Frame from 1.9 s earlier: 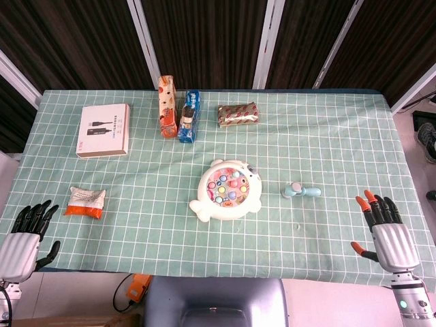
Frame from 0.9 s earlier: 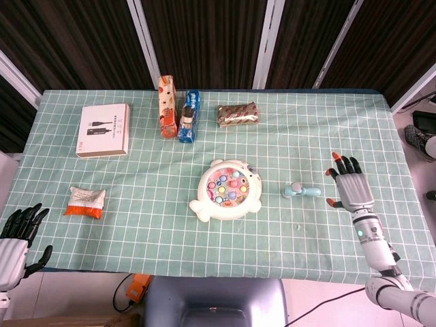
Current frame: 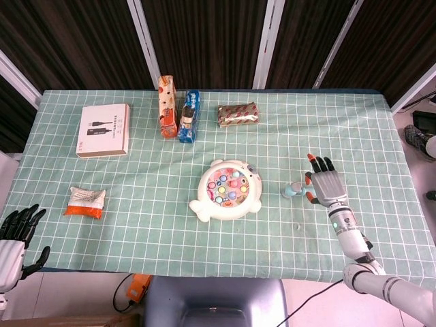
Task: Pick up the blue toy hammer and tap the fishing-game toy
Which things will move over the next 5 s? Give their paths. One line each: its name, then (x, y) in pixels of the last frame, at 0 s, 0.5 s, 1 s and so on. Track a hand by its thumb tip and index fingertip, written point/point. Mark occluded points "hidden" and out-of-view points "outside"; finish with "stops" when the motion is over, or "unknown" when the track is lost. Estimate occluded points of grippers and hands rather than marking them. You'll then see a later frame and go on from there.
robot's right hand: (312, 172) (307, 173) (305, 173) (304, 174) (303, 174) (305, 173) (306, 176) (311, 184) (312, 187) stops

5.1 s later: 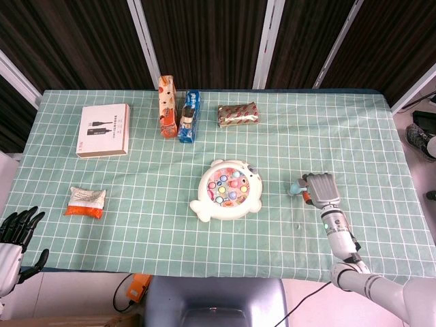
blue toy hammer: (307, 187) (307, 187) (298, 176) (264, 176) (253, 172) (247, 172) (245, 173) (244, 171) (246, 167) (247, 168) (252, 163)
right robot hand: (305, 191)/(305, 181) (305, 191)/(306, 181) (296, 183)/(297, 171) (260, 183)/(256, 173) (247, 178)/(243, 168) (240, 178)/(236, 168) (239, 180)/(234, 169) (238, 177)/(233, 166) (240, 174)/(235, 163) (240, 174)/(236, 163) (245, 170)/(240, 158)

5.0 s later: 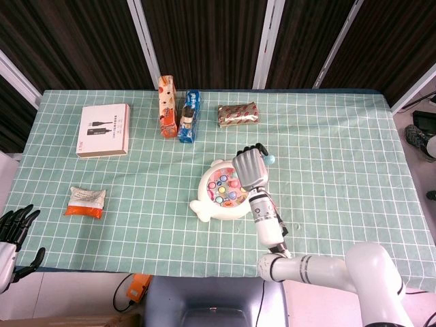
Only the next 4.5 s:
blue toy hammer: (252, 163) (279, 173) (302, 186) (301, 187) (302, 187) stops
right robot hand: (245, 170)/(240, 158) (275, 180)/(272, 168) (298, 192)/(297, 181) (296, 193)/(296, 182) (297, 193)/(297, 182) (299, 193)/(299, 182) (301, 193)/(300, 181) (304, 194)/(302, 179) (308, 202)/(306, 180) (321, 227)/(322, 189)

